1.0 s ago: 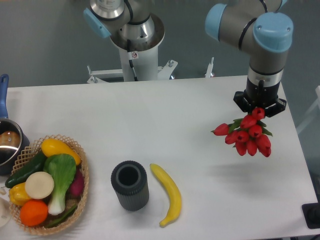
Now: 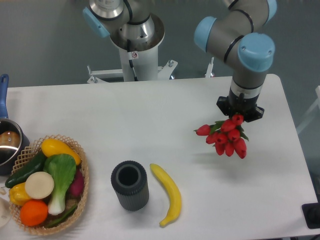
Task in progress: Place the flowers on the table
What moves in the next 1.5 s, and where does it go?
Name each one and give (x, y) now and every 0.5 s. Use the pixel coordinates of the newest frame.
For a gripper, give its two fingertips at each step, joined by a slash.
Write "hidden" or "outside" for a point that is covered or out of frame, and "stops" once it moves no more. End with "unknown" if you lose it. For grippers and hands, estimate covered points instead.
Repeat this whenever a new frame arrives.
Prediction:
bunch of red tulips: (226, 136) (217, 141) (213, 150) (214, 150)
gripper: (234, 122)/(234, 122) (228, 127)/(221, 124) (243, 129)/(216, 120) (257, 126)/(229, 119)

